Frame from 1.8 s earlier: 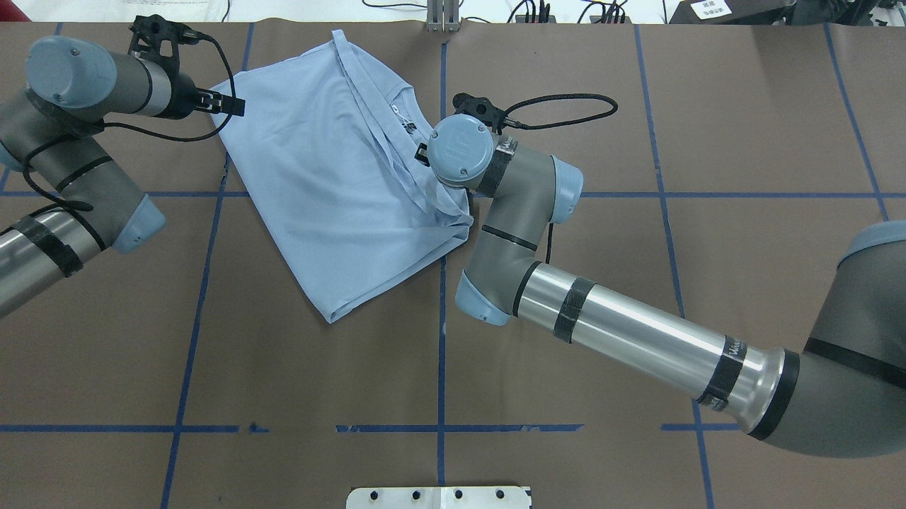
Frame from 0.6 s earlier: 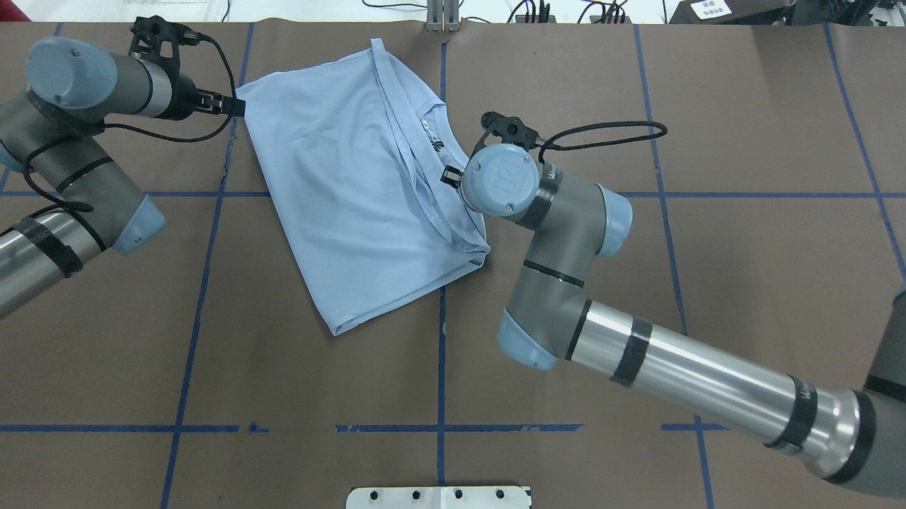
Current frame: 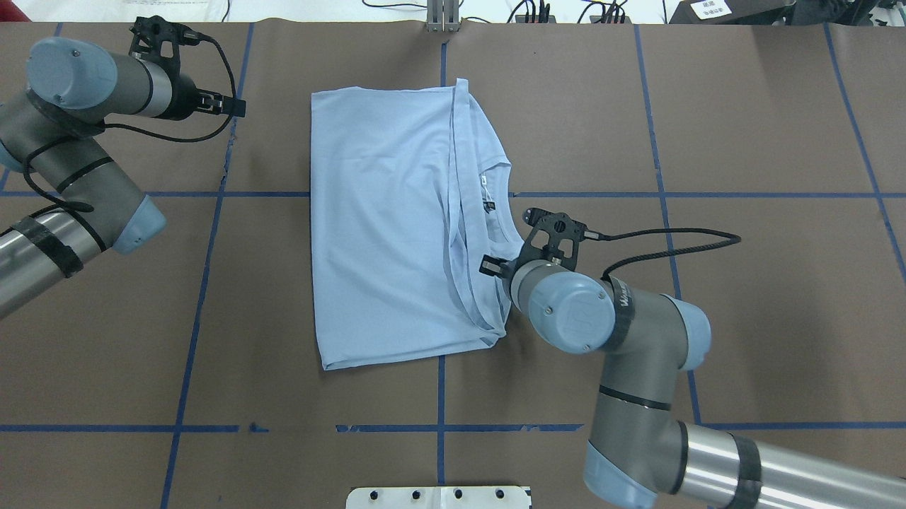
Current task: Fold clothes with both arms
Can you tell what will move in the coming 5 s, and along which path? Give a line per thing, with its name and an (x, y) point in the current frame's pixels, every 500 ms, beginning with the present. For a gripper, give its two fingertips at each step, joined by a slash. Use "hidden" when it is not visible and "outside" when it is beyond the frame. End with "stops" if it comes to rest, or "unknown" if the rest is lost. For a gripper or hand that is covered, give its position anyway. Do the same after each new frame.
light blue shirt: (409, 226) (446, 253) (450, 256) (450, 256) (450, 256) (450, 256) (452, 257) (456, 259) (460, 262) (468, 271) (474, 280)
robot's right gripper: (509, 266)/(510, 266) (553, 306)/(556, 306) (522, 321)/(569, 324) (511, 361)/(557, 346) (522, 366)/(545, 354) (528, 364)/(547, 355) (536, 361)/(544, 357) (544, 355)/(544, 355) (588, 381)/(589, 381) (566, 403)/(589, 403) (498, 346)/(551, 349)

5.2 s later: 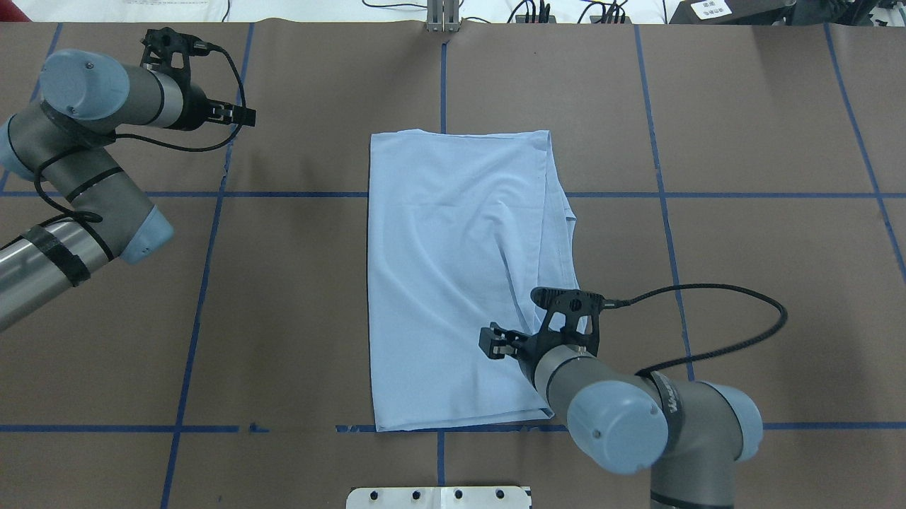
robot's left gripper: (207, 110)/(253, 118) (208, 111)/(253, 119) (208, 112)/(254, 121) (209, 113)/(254, 121) (212, 114)/(257, 122) (212, 115)/(257, 123) (210, 116)/(255, 125) (225, 123)/(269, 126) (272, 201)/(314, 192) (301, 301)/(343, 285) (344, 366)/(374, 347)
robot's right gripper: (493, 316)/(543, 321) (510, 305)/(540, 306) (516, 313)/(543, 314) (527, 305)/(527, 305) (534, 304)/(534, 304) (575, 302)/(575, 302) (582, 302)/(592, 303) (548, 280)/(595, 285) (558, 278)/(604, 291) stops

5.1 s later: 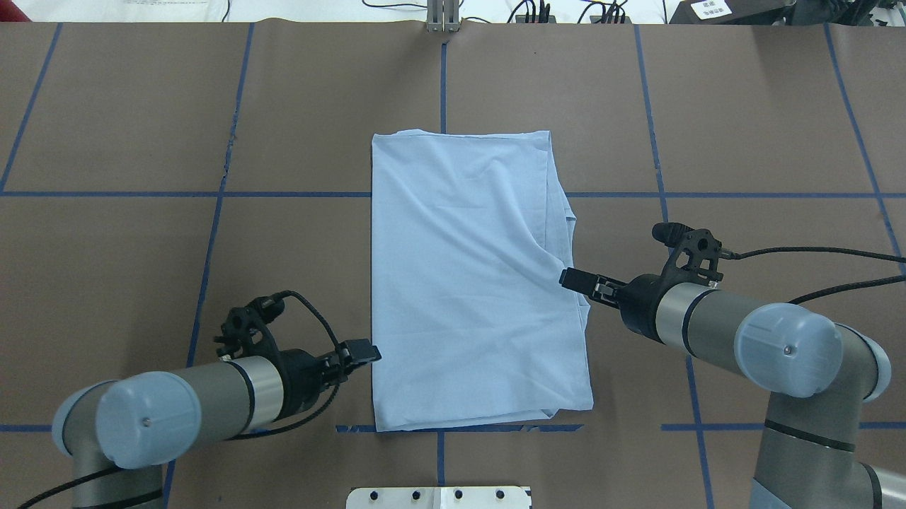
robot's left gripper: (352, 376)/(383, 358) (365, 404)/(399, 387) (364, 414)/(399, 398) (368, 420)/(402, 404) (377, 420)/(409, 405) (395, 411)/(398, 410) stops
robot's right gripper: (563, 276)/(609, 292) (563, 276)/(609, 292) (564, 277)/(609, 293) (564, 277)/(610, 293) (564, 277)/(610, 293) (564, 277)/(610, 294) (556, 287)/(598, 313) (534, 330)/(571, 359) (529, 368)/(570, 397) (529, 382)/(571, 411) (530, 384)/(571, 412)

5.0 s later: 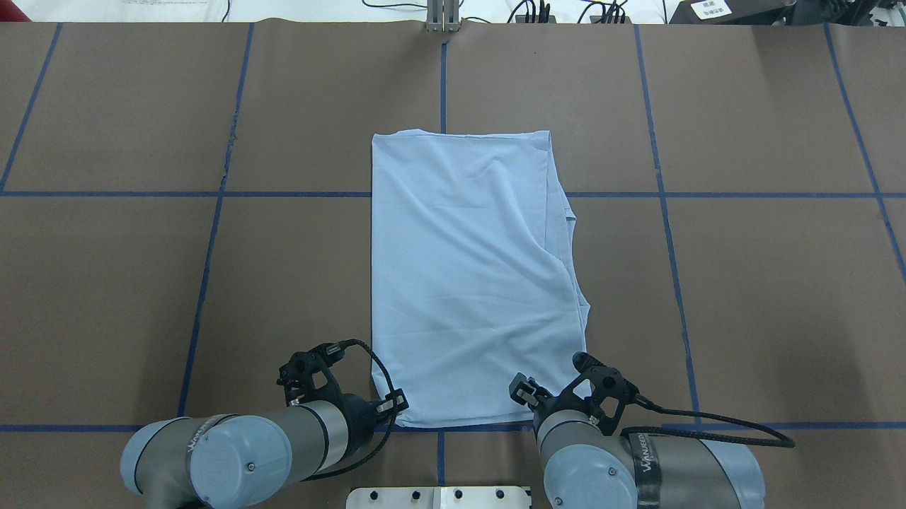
light blue shirt: (474, 280) (474, 280) (474, 280) (474, 280) (471, 296) (469, 312) (466, 329) (465, 316) (464, 307) stops
robot's left gripper: (396, 405)/(399, 404) (397, 406)/(399, 404) (397, 405)/(400, 404) (399, 404)/(401, 403) (390, 403)/(392, 402) (362, 417)/(365, 416) (361, 395)/(364, 393) (366, 318)/(369, 317) (366, 268)/(369, 268) (370, 255)/(373, 254) (377, 249)/(379, 249)
robot's right gripper: (530, 384)/(571, 412) (528, 380)/(566, 408) (532, 382)/(551, 397) (535, 382)/(537, 384) (526, 368)/(528, 370) (549, 413)/(553, 416) (536, 385)/(539, 387) (511, 309)/(514, 311) (514, 270)/(516, 273) (499, 257)/(501, 259) (502, 253)/(505, 255)

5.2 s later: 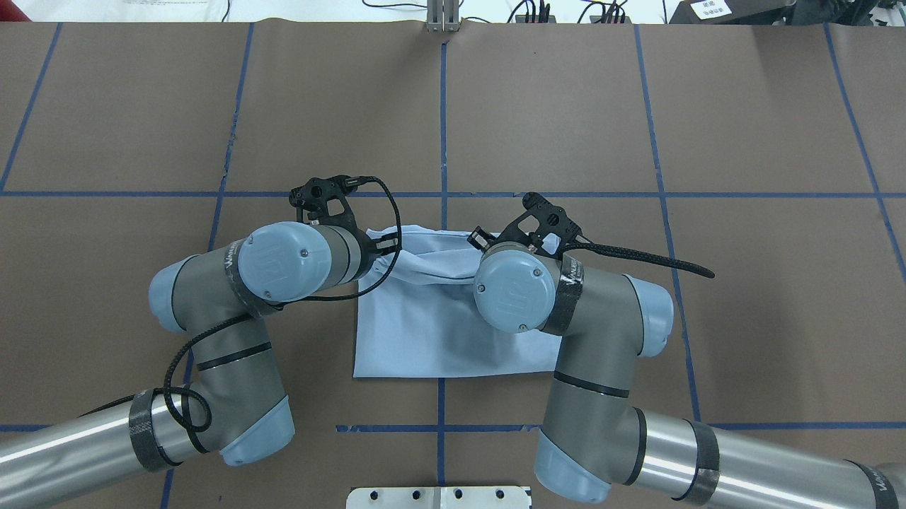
robot's left gripper: (376, 249)/(378, 248) (377, 247)/(380, 246) (377, 242)/(381, 242) (349, 227)/(387, 222) (331, 219)/(383, 213) (331, 219)/(382, 212) (330, 219)/(382, 213) (328, 221)/(379, 215) (333, 235)/(384, 228) (348, 268)/(398, 261) (350, 259)/(399, 252)
robot's right gripper: (504, 253)/(506, 255) (506, 250)/(509, 252) (507, 240)/(518, 247) (478, 245)/(522, 262) (455, 293)/(509, 296) (465, 286)/(517, 284) (474, 242)/(525, 241) (502, 188)/(552, 187) (505, 155)/(556, 158) stops

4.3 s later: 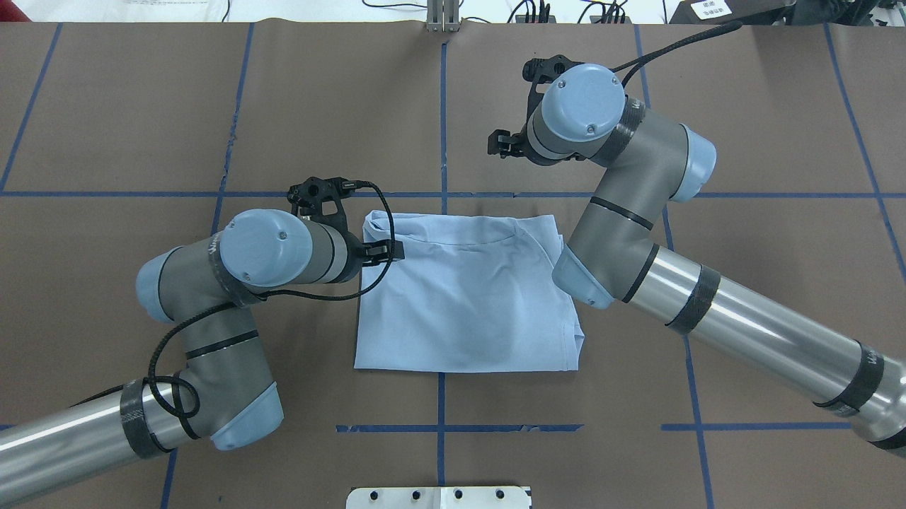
light blue shirt: (466, 294) (466, 294) (466, 294) (466, 294) (466, 294) (466, 294) (466, 294) (466, 294) (471, 286) (479, 275) (483, 271)
robot's left gripper: (343, 259)/(393, 252) (354, 268)/(402, 261) (344, 237)/(392, 230) (332, 191)/(380, 185) (327, 180)/(375, 175) stops
robot's right gripper: (504, 153)/(555, 156) (504, 153)/(555, 156) (505, 153)/(555, 156) (503, 153)/(553, 157) (481, 183)/(531, 190) (489, 216)/(532, 221) (499, 221)/(524, 224) (516, 224)/(517, 224) (525, 207)/(525, 207) (538, 186)/(538, 186) (514, 178)/(539, 180)

